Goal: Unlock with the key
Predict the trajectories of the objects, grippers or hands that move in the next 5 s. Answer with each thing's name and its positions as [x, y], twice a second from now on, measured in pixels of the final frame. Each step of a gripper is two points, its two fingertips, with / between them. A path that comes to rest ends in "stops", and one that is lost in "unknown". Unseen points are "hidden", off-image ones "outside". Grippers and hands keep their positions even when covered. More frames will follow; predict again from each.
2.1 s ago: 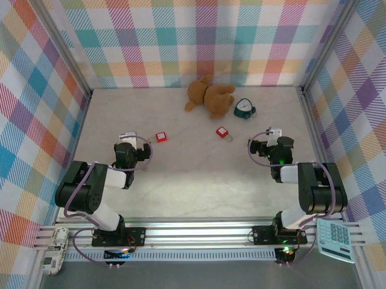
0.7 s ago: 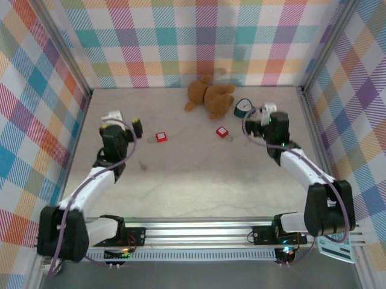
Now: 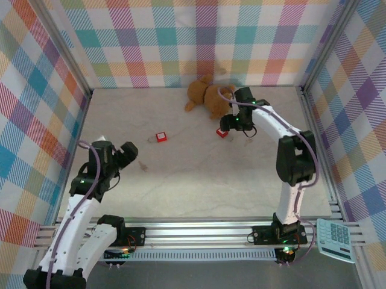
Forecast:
red padlock: [224, 134] [224, 134] [224, 134] [224, 134] [223, 135] [223, 141] [213, 162] [210, 167] [205, 168] stops
robot's left gripper: [116, 160]/[131, 147] [130, 172]/[144, 161] [131, 172]/[145, 161] [132, 173]/[146, 162] [132, 173]/[146, 162] [133, 173]/[146, 162] [135, 174]/[148, 163] [136, 178]/[148, 167] [137, 178]/[149, 167] [137, 179]/[149, 167] [140, 175]/[151, 164]
robot's right gripper: [225, 128]/[240, 127] [221, 134]/[234, 130] [219, 135]/[228, 132] [216, 135]/[227, 131] [218, 134]/[225, 132] [217, 139]/[224, 137] [207, 163]/[215, 161] [201, 165]/[214, 164] [190, 178]/[203, 177] [191, 168]/[203, 168] [243, 132]/[251, 134]

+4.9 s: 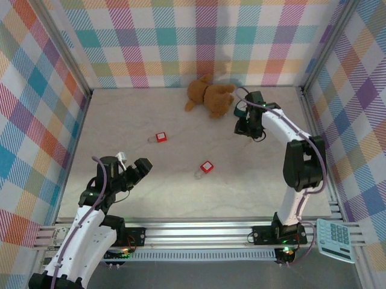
small brass key: [249, 142] [249, 142] [248, 142] [248, 142] [247, 140] [249, 139] [241, 138] hidden hidden [200, 159] [195, 158]
robot's left gripper: [140, 175]/[151, 164] [140, 175]/[151, 164] [140, 175]/[151, 165] [140, 176]/[151, 165] [141, 176]/[152, 165] [141, 172]/[155, 162] [166, 156]/[182, 157] [191, 155]/[204, 169] [197, 154]/[205, 163] [202, 158]/[204, 161] [203, 162]/[204, 163]
robot's right gripper: [238, 133]/[247, 135] [251, 136]/[259, 136] [250, 138]/[257, 138] [251, 138]/[255, 139] [252, 138]/[253, 138] [249, 136]/[249, 136] [236, 133]/[236, 133] [212, 145]/[213, 144] [203, 152]/[204, 152] [203, 155]/[204, 154] [206, 155]/[206, 155]

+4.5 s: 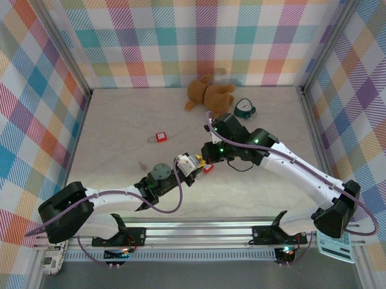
small brass key: [200, 159] [195, 158] [191, 157] [189, 157] [198, 155] [199, 155] [202, 152] [214, 153] [232, 157] [244, 163] [244, 164]
robot's left gripper: [203, 159]/[204, 161] [203, 162]/[204, 163] [195, 160]/[195, 160] [191, 161]/[191, 162] [199, 160]/[199, 160] [200, 160]/[200, 160] [197, 158]/[201, 162] [172, 139]/[182, 142] [200, 153]/[212, 162] [201, 162]/[210, 171] [199, 163]/[207, 172]
robot's right gripper: [203, 155]/[204, 155] [206, 155]/[206, 155] [203, 144]/[216, 140] [197, 152]/[202, 148] [196, 154]/[198, 151] [195, 154]/[195, 153] [199, 148]/[199, 147] [216, 138]/[216, 138] [238, 145]/[238, 145] [248, 147]/[248, 147] [247, 148]/[248, 148]

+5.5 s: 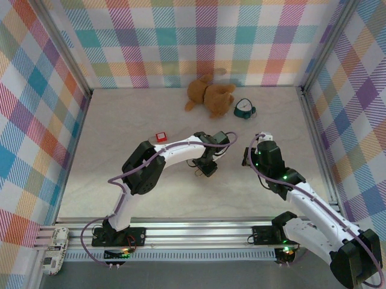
red padlock: [204, 168] [204, 168] [204, 168] [203, 165] [199, 164] [196, 163] stops
small brass key: [245, 165] [245, 165] [245, 166] [241, 163] [225, 160] [211, 159] [201, 159] stops
robot's left gripper: [200, 165]/[207, 172] [201, 166]/[207, 172] [201, 166]/[206, 171] [198, 163]/[203, 167] [197, 165]/[202, 170] [193, 162]/[199, 168] stops
robot's right gripper: [248, 149]/[248, 149] [248, 149]/[248, 149] [247, 150]/[248, 150] [244, 146]/[244, 146] [225, 151]/[226, 151] [214, 152]/[214, 152] [202, 153]/[202, 153] [203, 150]/[203, 150] [201, 151]/[201, 150] [200, 152]/[201, 152] [199, 154]/[200, 153]

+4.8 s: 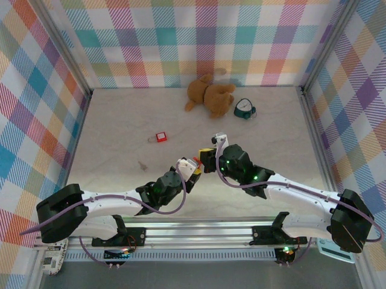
red padlock: [195, 163] [193, 164] [192, 165] [191, 164] [191, 163] [191, 163] [190, 163] [190, 163] [192, 153] [197, 144] [202, 157]
small brass key: [199, 158] [198, 159] [196, 160] [194, 159] [195, 158] [195, 157] [194, 157] [193, 157] [198, 149] [207, 144] [213, 157]
robot's left gripper: [192, 163]/[198, 168] [191, 163]/[197, 168] [189, 163]/[196, 168] [189, 163]/[195, 168] [187, 160]/[194, 165] [188, 161]/[194, 166] [188, 161]/[194, 167] [186, 162]/[192, 167] [186, 151]/[193, 156] [197, 142]/[200, 148] [201, 153]/[201, 158]
robot's right gripper: [200, 153]/[200, 153] [198, 154]/[198, 154] [196, 157]/[196, 157] [194, 159]/[195, 158] [208, 151]/[212, 150] [201, 155]/[204, 154] [202, 149]/[207, 148] [193, 151]/[198, 151] [206, 138]/[214, 139] [230, 140]/[237, 142] [222, 149]/[230, 151]

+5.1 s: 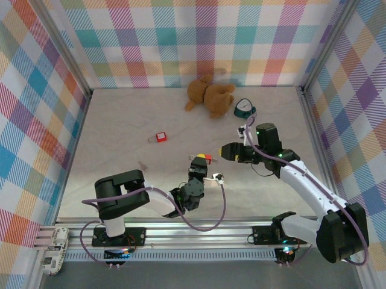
red padlock: [203, 159] [204, 159] [204, 160] [207, 158] [209, 156] [211, 154] [212, 154] [212, 155] [211, 154] [213, 153] [215, 152]
small brass key: [214, 160] [215, 160] [215, 161] [217, 159] [220, 158] [222, 156] [223, 155] [223, 156] [222, 156] [224, 154] [226, 154]
robot's left gripper: [202, 155]/[202, 160] [203, 156]/[203, 160] [203, 157]/[203, 161] [204, 157]/[203, 161] [207, 154]/[208, 158] [210, 150]/[210, 155] [211, 150]/[212, 154] [211, 150]/[212, 157] [208, 152]/[210, 162] [199, 150]/[204, 161] [189, 135]/[195, 148]
robot's right gripper: [219, 152]/[227, 154] [216, 160]/[225, 160] [217, 159]/[226, 159] [217, 158]/[226, 158] [215, 152]/[220, 160] [215, 151]/[217, 156] [215, 151]/[217, 155] [215, 152]/[217, 157] [215, 152]/[217, 156] [217, 150]/[220, 154] [220, 151]/[222, 154]

